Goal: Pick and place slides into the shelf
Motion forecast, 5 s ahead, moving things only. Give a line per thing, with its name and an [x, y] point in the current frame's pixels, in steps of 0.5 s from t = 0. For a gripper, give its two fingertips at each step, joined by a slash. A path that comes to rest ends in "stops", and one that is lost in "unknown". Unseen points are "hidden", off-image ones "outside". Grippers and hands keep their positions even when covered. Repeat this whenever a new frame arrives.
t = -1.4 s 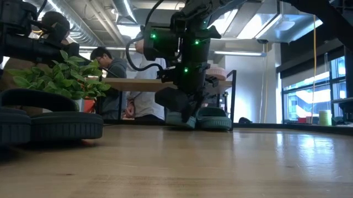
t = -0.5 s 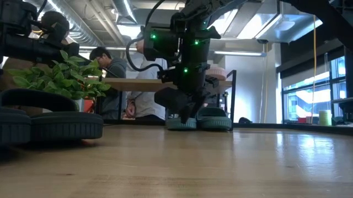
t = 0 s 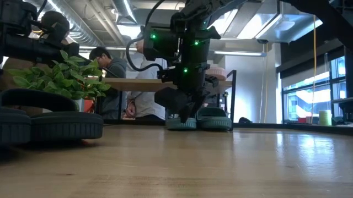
black slide sandal: [52, 118] [52, 118] [52, 118] [52, 118] [52, 118] [52, 118] [52, 118] [52, 118] [58, 116] [72, 106] [113, 82]
robot's right gripper: [183, 122]/[190, 117] [176, 115]/[184, 110] [170, 108]/[184, 102] [165, 100]/[178, 94] [109, 69]/[125, 69] [51, 77]/[69, 69] [45, 106]/[64, 93] [57, 106]/[66, 99] [62, 104]/[64, 103] [68, 97]/[68, 97] [123, 79]/[124, 78]

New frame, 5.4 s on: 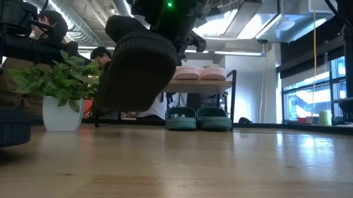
black slide sandal: [136, 73] [138, 87] [139, 101] [140, 114] [140, 118] [139, 119] [137, 119] [134, 120] stops
robot's right gripper: [147, 78]/[147, 78] [153, 79]/[154, 78] [152, 103]/[153, 103] [155, 108]/[155, 108] [155, 112]/[156, 112] [149, 117]/[159, 114] [146, 117]/[160, 113] [136, 110]/[151, 106] [136, 98]/[150, 94] [117, 87]/[128, 83] [105, 111]/[114, 105]

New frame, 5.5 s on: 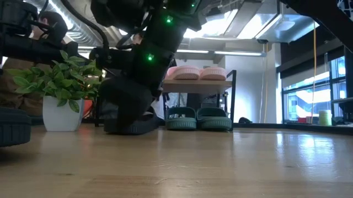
black slide sandal: [132, 120] [132, 120] [134, 120] [141, 120] [144, 119] [147, 119] [149, 119] stops
robot's right gripper: [119, 129]/[125, 124] [117, 128]/[123, 123] [120, 125]/[121, 125] [133, 123]/[134, 122] [137, 123]/[138, 122] [144, 124]/[145, 124] [151, 125]/[152, 124] [155, 125]/[155, 124] [157, 125]/[158, 124] [153, 124]/[154, 122] [152, 122]/[153, 121]

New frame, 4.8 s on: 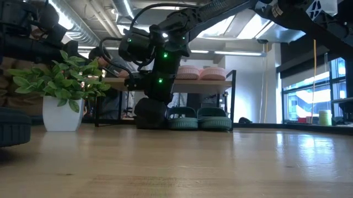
robot's left gripper: [95, 70]/[95, 70] [95, 70]/[95, 70] [95, 70]/[95, 70] [95, 70]/[95, 70] [98, 66]/[98, 66] [99, 48]/[99, 48] [97, 38]/[97, 38] [96, 32]/[96, 32] [95, 24]/[95, 24] [110, 25]/[110, 25] [117, 37]/[117, 37]
robot's right gripper: [152, 122]/[153, 121] [152, 123]/[153, 120] [150, 122]/[155, 115] [144, 120]/[149, 112] [124, 89]/[128, 89] [114, 71]/[118, 74] [121, 42]/[125, 49] [126, 56]/[130, 64] [129, 67]/[133, 74] [140, 96]/[144, 100] [152, 115]/[156, 117]

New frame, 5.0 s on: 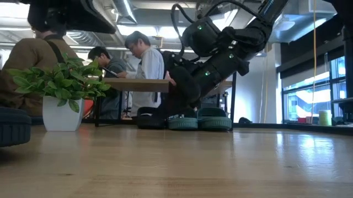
plant in white pot: [61, 93] [61, 93] [61, 93] [51, 94] [47, 94] stops
robot's left gripper: [117, 37]/[117, 37] [115, 66]/[115, 66] [110, 105]/[110, 105] [95, 115]/[95, 115] [81, 117]/[81, 117] [77, 117]/[77, 117] [84, 105]/[79, 113] [86, 85]/[80, 92] [64, 66]/[59, 62] outside outside
robot's right gripper: [152, 115]/[156, 117] [155, 119]/[159, 120] [155, 119]/[159, 120] [155, 118]/[159, 120] [155, 118]/[159, 120] [155, 118]/[159, 120] [155, 117]/[159, 119] [178, 94]/[178, 97] [209, 81]/[206, 85] stops

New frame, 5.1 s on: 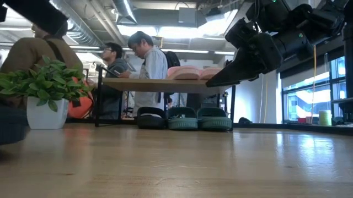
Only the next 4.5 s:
black slide sandal: [9, 125] [6, 127] [6, 127] [6, 127] hidden [1, 110] [34, 78] [80, 58] [87, 75] [91, 82]
robot's left gripper: outside outside outside outside outside outside [52, 70]/[52, 70] [116, 71]/[116, 71] [114, 84]/[114, 85] [108, 81]/[108, 82]

